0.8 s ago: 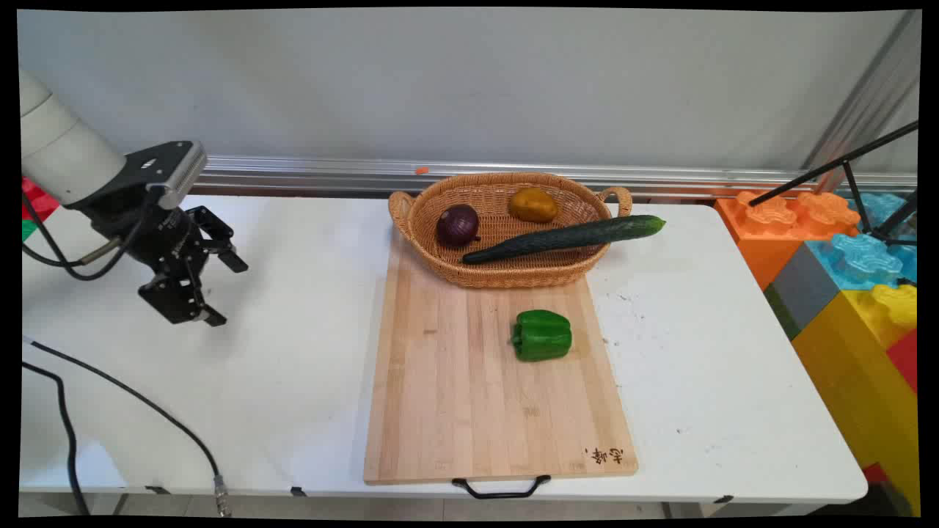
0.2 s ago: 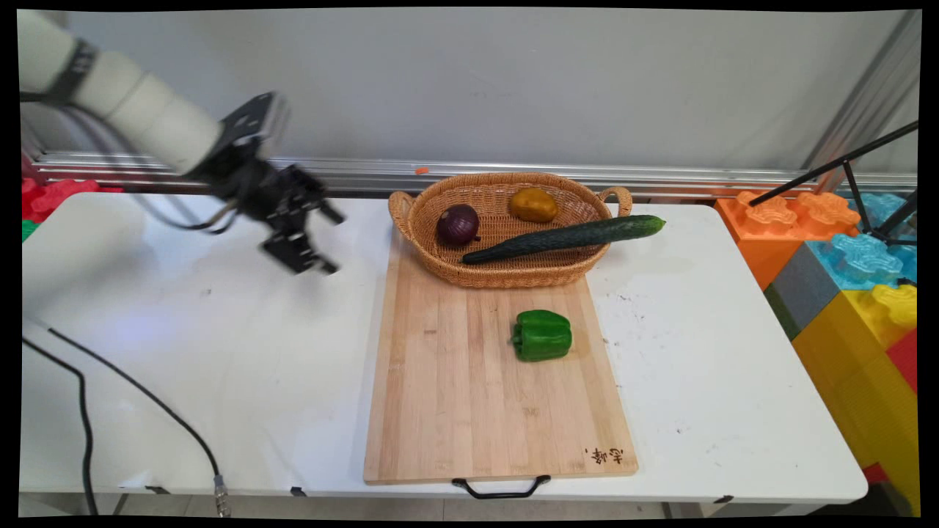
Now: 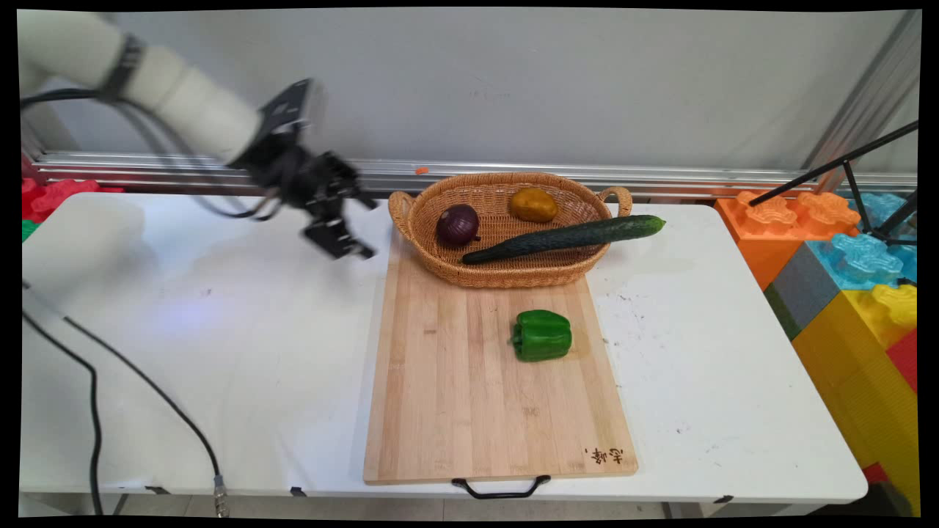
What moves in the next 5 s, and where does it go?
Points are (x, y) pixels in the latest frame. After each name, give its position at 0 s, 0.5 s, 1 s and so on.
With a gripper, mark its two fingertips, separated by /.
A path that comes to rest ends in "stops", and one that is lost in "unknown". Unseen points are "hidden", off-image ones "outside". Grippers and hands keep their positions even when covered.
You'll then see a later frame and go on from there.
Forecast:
green cucumber: (565, 238) (565, 238) (565, 238) (565, 237) (566, 228) (564, 202) (557, 193) (563, 194) (560, 205) (540, 244) (513, 300)
black robot gripper: (374, 205)/(371, 254) (478, 190)/(472, 235) (537, 199)/(531, 242) (565, 218)/(567, 256) (569, 224)/(576, 251) (570, 204)/(567, 229) (566, 203)/(560, 229) (573, 205)/(565, 233) (585, 211)/(577, 239) (574, 248)/(566, 277) (548, 303)/(542, 336)

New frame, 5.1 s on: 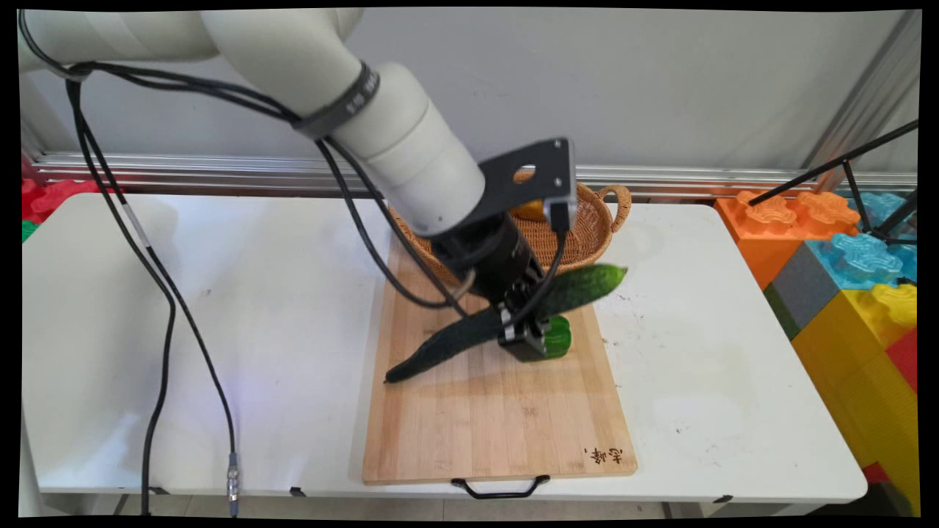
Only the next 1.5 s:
green cucumber: (506, 315) (496, 357) (499, 384) (509, 393)
black robot gripper: (541, 318)/(536, 352) (530, 362)/(526, 395) (539, 391)/(541, 423) (553, 397)/(556, 431)

